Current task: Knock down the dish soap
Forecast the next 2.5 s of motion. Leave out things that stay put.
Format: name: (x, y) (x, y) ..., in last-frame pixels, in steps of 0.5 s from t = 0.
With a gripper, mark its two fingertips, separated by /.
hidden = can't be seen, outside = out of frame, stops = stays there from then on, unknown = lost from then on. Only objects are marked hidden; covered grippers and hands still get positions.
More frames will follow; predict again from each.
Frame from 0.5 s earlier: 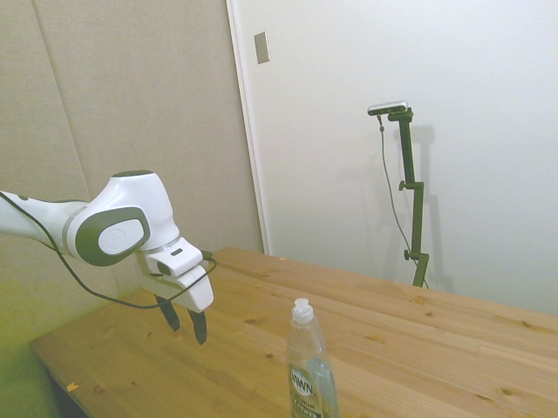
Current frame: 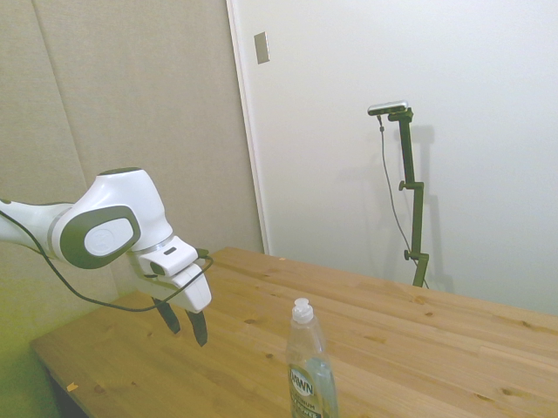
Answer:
clear Dawn dish soap bottle: (311, 383) (311, 383) (311, 383) (326, 373) (357, 369) (378, 372)
gripper: (200, 337)/(176, 326) (230, 369)/(213, 355) (263, 401)/(254, 392) (296, 370)/(296, 370) (340, 331)/(340, 331) unknown

